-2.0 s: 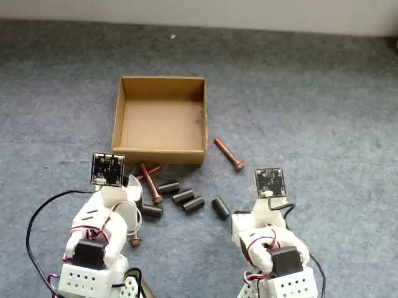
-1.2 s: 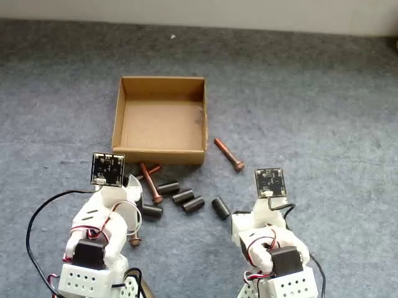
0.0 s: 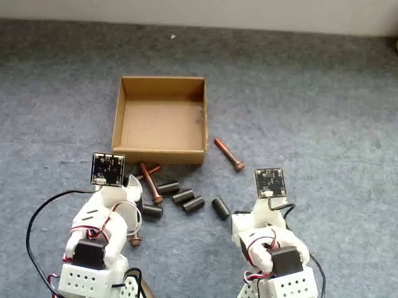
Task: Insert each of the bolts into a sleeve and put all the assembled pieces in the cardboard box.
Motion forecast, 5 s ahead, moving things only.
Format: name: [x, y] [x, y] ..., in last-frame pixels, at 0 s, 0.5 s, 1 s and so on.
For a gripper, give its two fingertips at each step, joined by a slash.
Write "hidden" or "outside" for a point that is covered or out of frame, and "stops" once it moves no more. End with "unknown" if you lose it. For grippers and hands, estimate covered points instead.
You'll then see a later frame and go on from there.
black sleeve: [221, 208] [221, 208] [221, 208] [221, 208] hidden hidden hidden hidden hidden [268, 163] [280, 161]
left gripper: [126, 176]/[131, 174] [121, 183]/[126, 182] [109, 182]/[114, 181] [96, 181]/[101, 180] [87, 179]/[100, 176] [79, 175]/[101, 171] [77, 174]/[101, 170] [83, 169]/[107, 176] [90, 163]/[114, 184] [115, 157]/[128, 191] [140, 169]/[145, 196]
right gripper: [239, 212]/[245, 211] [239, 212]/[245, 211] [239, 199]/[244, 198] [238, 186]/[243, 185] [215, 204]/[230, 192] [211, 213]/[230, 199] [214, 212]/[228, 203] [229, 197]/[243, 192] [248, 179]/[262, 178] [261, 167]/[275, 169] [271, 164]/[286, 167]

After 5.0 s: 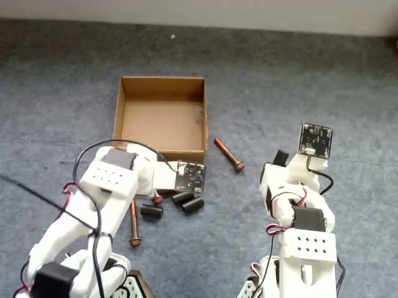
black sleeve: [280, 161] [280, 161] [280, 161] [276, 160] [263, 162] [245, 160] [221, 155] [186, 164] hidden hidden hidden
black sleeve: [169, 188] [169, 188] [172, 184] hidden [176, 172] [175, 172] [175, 172] hidden hidden hidden hidden
copper bolt: [151, 183] [151, 183] [154, 181] [157, 177] hidden hidden [151, 131] [159, 136] [163, 139] [166, 140] [168, 141]
left gripper: [140, 169]/[145, 196] [146, 172]/[144, 201] [155, 179]/[151, 194] [157, 168]/[158, 177] [152, 147]/[161, 151] [146, 132]/[158, 133] [145, 127]/[160, 127] [153, 130]/[170, 129] [157, 131]/[174, 131] [160, 132]/[177, 132] [162, 132]/[178, 132]
right gripper: [271, 164]/[286, 167] [271, 164]/[286, 167] [271, 164]/[286, 167] [268, 164]/[283, 167] [255, 166]/[270, 168] [235, 164]/[252, 164] [211, 161]/[227, 156] [177, 177]/[193, 162] [169, 183]/[184, 165] [167, 186]/[181, 167] [167, 188]/[180, 169]

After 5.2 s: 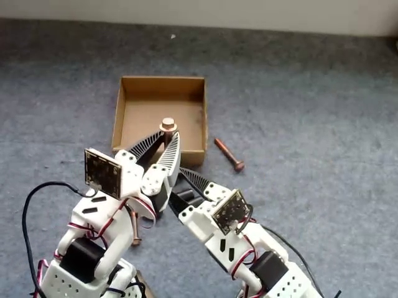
black sleeve: hidden [183, 163] [211, 155] [208, 144] [190, 118] [192, 129] [199, 129] stops
copper bolt: [169, 140] [183, 161] [211, 156] [208, 146] [190, 121] [192, 132] [199, 132] stops
left gripper: [162, 132]/[178, 132] [159, 158]/[194, 174] [102, 160]/[142, 160] [78, 175]/[116, 170] [78, 175]/[116, 170] [78, 175]/[116, 170] [78, 175]/[116, 170] [78, 175]/[116, 170] [79, 175]/[116, 170] [81, 176]/[117, 172] [81, 172]/[118, 171]
right gripper: [167, 188]/[180, 169] [175, 169]/[191, 158] [201, 160]/[218, 155] [200, 152]/[215, 147] [182, 125]/[197, 122] [184, 129]/[201, 125] [195, 158]/[214, 154] [190, 202]/[199, 187] [197, 214]/[190, 193] [197, 213]/[192, 198] [207, 197]/[206, 184]

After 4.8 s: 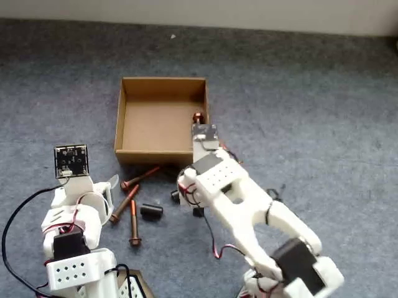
copper bolt: [141, 178] [141, 178] [141, 178] [141, 178] [141, 178] hidden hidden [113, 180] hidden hidden [90, 184]
left gripper: [82, 177]/[118, 174] [80, 166]/[118, 166] [97, 166]/[129, 180] [109, 168]/[135, 189] [116, 169]/[136, 189] [121, 166]/[133, 189] [114, 171]/[128, 183] [102, 181]/[122, 175] [90, 174]/[111, 174] [71, 176]/[87, 181] [53, 179]/[63, 189]
right gripper: [198, 213]/[193, 198] [220, 173]/[224, 162] [236, 161]/[244, 149] [242, 158]/[250, 146] stops

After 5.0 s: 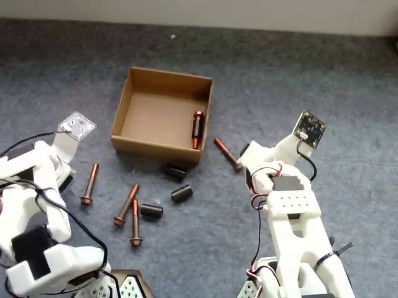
black sleeve: hidden hidden hidden hidden hidden hidden hidden hidden [233, 157] [207, 158] [190, 165]
black sleeve: [152, 211] [152, 211] [162, 213] stops
copper bolt: [90, 184] [108, 189] [146, 166] [145, 165] [145, 165] [145, 165] hidden hidden hidden [163, 129] [169, 134]
copper bolt: [126, 206] [127, 206] [143, 209] stops
left gripper: [53, 179]/[63, 189] [99, 189]/[108, 202] [141, 165]/[149, 181] [138, 153]/[149, 173] [143, 154]/[142, 179] [148, 160]/[145, 180] [151, 163]/[149, 176] [149, 155]/[151, 164] [146, 138]/[158, 142] [154, 125]/[169, 127] [163, 124]/[180, 124]
right gripper: [241, 157]/[249, 145] [241, 157]/[249, 145] [241, 157]/[249, 145] [241, 157]/[249, 145] [241, 157]/[249, 145] [241, 157]/[249, 145] [241, 157]/[249, 145] [238, 158]/[248, 147] [226, 160]/[239, 151] [199, 159]/[215, 150] [181, 167]/[196, 155]

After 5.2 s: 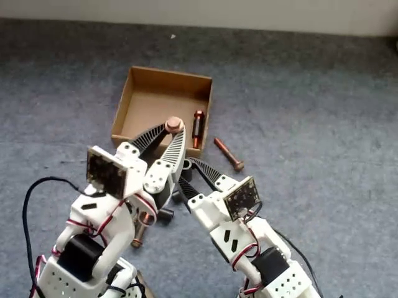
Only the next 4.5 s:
black sleeve: [186, 169] [185, 172] [185, 173] hidden [194, 168] [205, 169] [210, 155] [197, 124] [187, 123] [155, 133]
copper bolt: [173, 137] [180, 147] [181, 150] [186, 158] [194, 168] [205, 169] [210, 156] [198, 126] [188, 125] [159, 134]
left gripper: [167, 126]/[184, 127] [173, 136]/[190, 139] [173, 139]/[190, 142] [174, 144]/[193, 149] [148, 140]/[179, 147] [97, 153]/[122, 154] [89, 180]/[97, 181] [103, 192]/[109, 192] stops
right gripper: [177, 173]/[190, 159] [176, 178]/[190, 161] [177, 178]/[191, 162] [181, 174]/[195, 159] [186, 169]/[202, 157] [196, 165]/[214, 158] [201, 151]/[218, 147] [188, 120]/[207, 116] [180, 114]/[199, 110] [192, 145]/[213, 143]

